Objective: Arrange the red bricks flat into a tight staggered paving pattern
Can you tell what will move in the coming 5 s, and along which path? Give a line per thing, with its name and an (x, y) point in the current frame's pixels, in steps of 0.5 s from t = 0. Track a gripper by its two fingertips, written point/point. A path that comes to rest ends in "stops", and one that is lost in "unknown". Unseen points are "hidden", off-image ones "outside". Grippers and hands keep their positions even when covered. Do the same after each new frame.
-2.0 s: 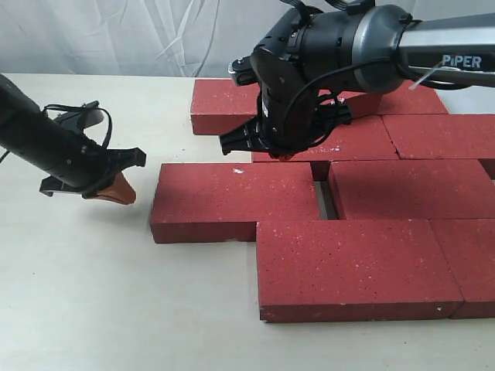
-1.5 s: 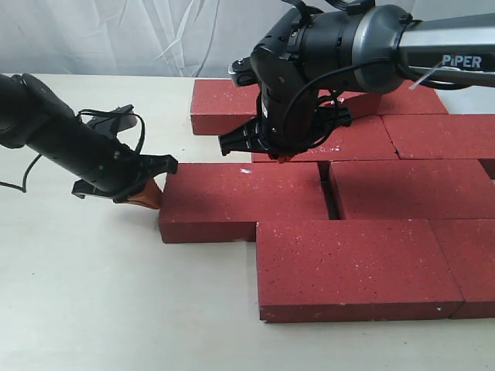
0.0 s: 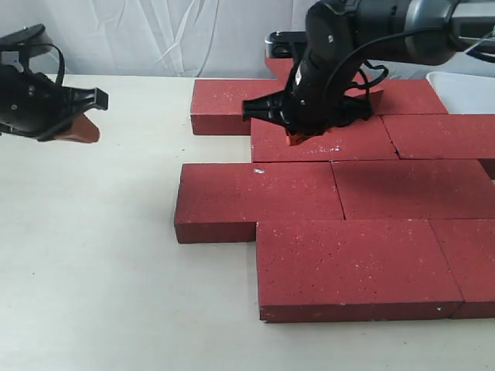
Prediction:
red brick: (321, 78) (321, 78) (321, 78) (321, 78) (321, 78) (296, 74) (286, 75) (286, 75) (283, 79) (282, 80) (290, 87)
robot's left gripper: (98, 138)/(99, 138) (92, 102)/(93, 102) (93, 94)/(94, 94) (94, 92)/(95, 92) (94, 90)/(95, 90) (94, 87)/(95, 87) stops
robot's right gripper: (289, 141)/(289, 141) (351, 116)/(351, 116) (386, 82)/(386, 82) (383, 30)/(383, 30) (384, 70)/(384, 70) (326, 87)/(326, 87) (257, 91)/(257, 91) (284, 59)/(284, 59) (243, 90)/(243, 90) (281, 51)/(281, 51) (261, 110)/(261, 110)

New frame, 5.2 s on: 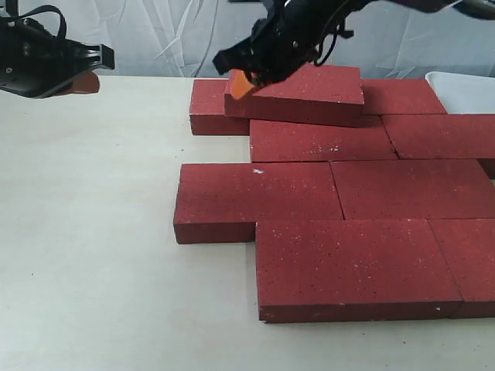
red brick: (295, 92) (295, 92) (290, 98) (265, 122) (262, 124) (250, 128) (234, 133) (219, 138) (198, 142) (175, 147) (166, 148)
robot's left gripper: (97, 85)/(97, 85) (97, 85)/(97, 84) (97, 83)/(97, 83) (97, 82)/(97, 82) (97, 82)/(97, 82) (98, 82)/(98, 82) (98, 82)/(99, 82) (98, 82)/(99, 82) (98, 82)/(99, 82) (55, 113)/(55, 113) (84, 123)/(85, 123)
robot's right gripper: (234, 95)/(234, 95) (311, 49)/(311, 49) (294, 84)/(294, 84) (230, 57)/(230, 57) (319, 59)/(319, 59) (345, 87)/(345, 87) (333, 108)/(333, 108) (294, 116)/(294, 116) (235, 122)/(235, 122) (235, 118)/(235, 118) (267, 112)/(267, 112)

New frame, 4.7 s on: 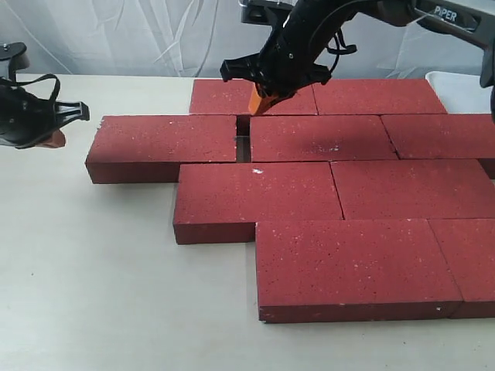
red brick: (166, 148) (166, 148) (166, 148) (175, 149) (181, 149) stops
robot's left gripper: (64, 141)/(64, 141) (94, 132)/(94, 132) (96, 139)/(96, 139) (113, 150)/(113, 150) (107, 146)/(108, 146) (79, 103)/(79, 103) (26, 106)/(26, 106) (7, 143)/(7, 143) (29, 154)/(30, 154) (30, 152)/(30, 152) outside
robot's right gripper: (250, 111)/(250, 111) (269, 112)/(269, 112) (269, 112)/(269, 112) (268, 110)/(268, 110) (268, 108)/(268, 108) (271, 122)/(271, 122) (293, 141)/(293, 141) (411, 164)/(411, 164) outside outside outside

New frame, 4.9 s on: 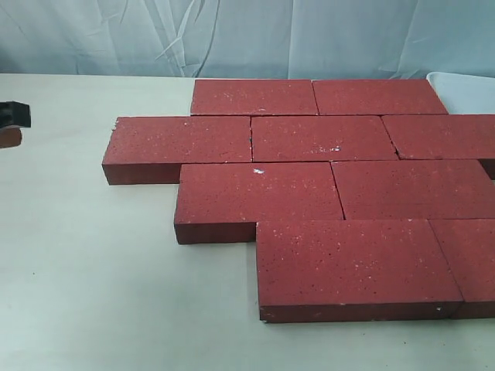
robot's left gripper: (17, 135)/(17, 135) outside outside stops

